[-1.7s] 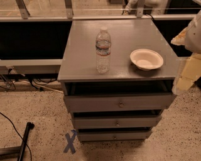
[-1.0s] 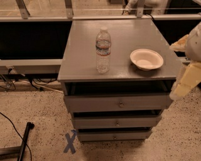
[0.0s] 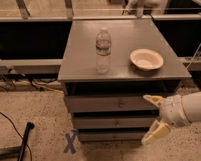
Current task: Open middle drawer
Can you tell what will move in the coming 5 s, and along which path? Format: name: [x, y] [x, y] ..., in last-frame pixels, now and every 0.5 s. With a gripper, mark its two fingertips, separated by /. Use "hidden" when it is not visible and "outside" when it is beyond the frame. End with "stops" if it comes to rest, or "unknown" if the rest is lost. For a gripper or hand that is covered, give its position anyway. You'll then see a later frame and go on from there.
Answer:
robot gripper: [144, 97]/[144, 143] [142, 102]/[140, 147] [151, 113]/[147, 155] [161, 122]/[155, 160] [159, 121]/[154, 160] [154, 123]/[151, 160] [149, 125]/[148, 160] [141, 124]/[145, 160] [132, 122]/[141, 156] [129, 119]/[139, 151] [129, 116]/[138, 146]

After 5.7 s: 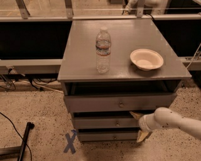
gray wooden drawer: [117, 119] [117, 119] [117, 120] [118, 127] [118, 129] stops
robot gripper: [130, 112]/[138, 142] [131, 114]/[136, 138] [133, 117]/[136, 133] [142, 130]/[143, 137] [143, 136]/[144, 139] [142, 136]/[143, 140] [136, 133]/[138, 137] [133, 131]/[134, 134] [130, 129]/[131, 132] [129, 127]/[130, 130] [130, 126]/[131, 129]

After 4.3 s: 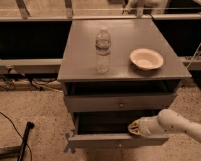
gray wooden drawer: [118, 130] [118, 130] [118, 130] [118, 130] [118, 130] [119, 132] [119, 133] stops
robot gripper: [128, 127]/[129, 130] [130, 126]/[130, 129] [131, 126]/[132, 129] [133, 126]/[133, 129] [134, 128]/[135, 130] [137, 133]/[138, 136] [138, 134]/[139, 137] [137, 133]/[138, 136] [135, 129]/[136, 132] [135, 132]/[136, 135] [134, 134]/[135, 137]

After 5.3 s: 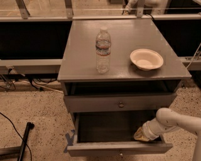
gray wooden drawer: [119, 134] [119, 137] stops
robot gripper: [134, 136]/[135, 139] [136, 143]/[137, 145] [137, 145]/[138, 147] stops

